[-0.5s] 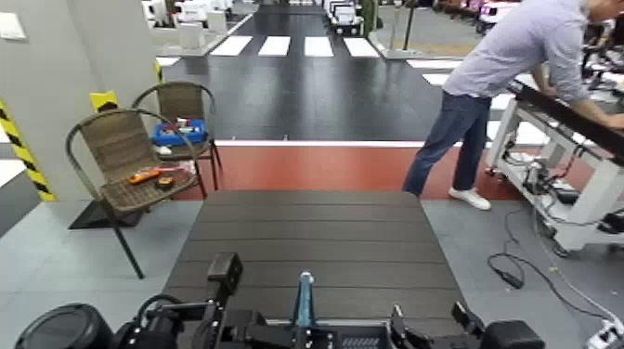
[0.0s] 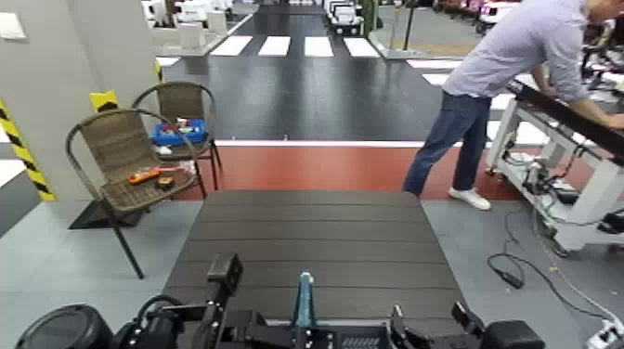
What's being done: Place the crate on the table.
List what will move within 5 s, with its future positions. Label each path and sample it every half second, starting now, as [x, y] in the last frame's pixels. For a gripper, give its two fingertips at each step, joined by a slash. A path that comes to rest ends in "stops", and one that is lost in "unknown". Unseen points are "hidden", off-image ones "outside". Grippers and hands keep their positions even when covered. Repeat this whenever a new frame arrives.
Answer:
blue plastic crate with handle: [317, 342] [319, 332] [321, 321] [324, 311] [328, 295] [333, 287] [334, 284] [334, 289] [334, 295] stops
left gripper: [334, 337]/[332, 344] [342, 319]/[340, 326] [350, 301]/[347, 308] [358, 283]/[355, 290] [363, 267]/[360, 274] [368, 260]/[365, 267] [368, 256]/[365, 263] [365, 258]/[361, 267] [361, 260]/[357, 271] [341, 248]/[337, 258] [311, 225]/[305, 233]

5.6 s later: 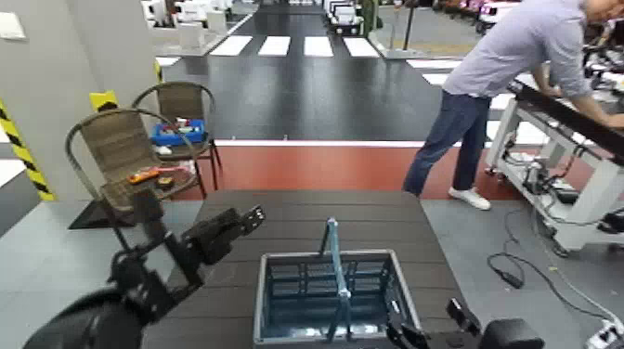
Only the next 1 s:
left gripper: [261, 212]/[241, 223] [215, 251]/[172, 253] [214, 311]/[158, 305]

